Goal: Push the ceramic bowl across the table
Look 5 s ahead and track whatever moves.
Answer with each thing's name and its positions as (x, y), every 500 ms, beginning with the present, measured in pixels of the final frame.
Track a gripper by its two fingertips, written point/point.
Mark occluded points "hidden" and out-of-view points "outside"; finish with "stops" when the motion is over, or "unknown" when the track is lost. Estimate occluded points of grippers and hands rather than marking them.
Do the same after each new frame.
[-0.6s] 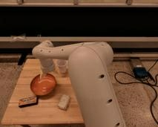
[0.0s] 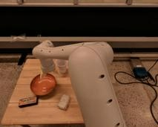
robot's right gripper: (42, 80)/(59, 75) (42, 80)/(59, 75) (42, 80)/(59, 75) (42, 80)/(58, 75) (42, 80)/(58, 75) (42, 81)/(59, 75) (42, 81)/(59, 75) (43, 80)/(59, 75) (43, 80)/(59, 75) (43, 80)/(59, 75) (37, 80)/(54, 74)

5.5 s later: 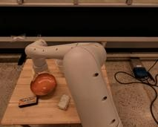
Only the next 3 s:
orange ceramic bowl: (43, 85) (43, 85) (45, 84) (48, 84) (53, 85) (59, 86) (62, 86)
robot's right gripper: (34, 81)/(50, 75) (35, 86)/(51, 80) (39, 87)/(55, 82) (43, 88)/(59, 83) (48, 88)/(64, 84) (53, 89)/(69, 86) (57, 89)/(73, 88)

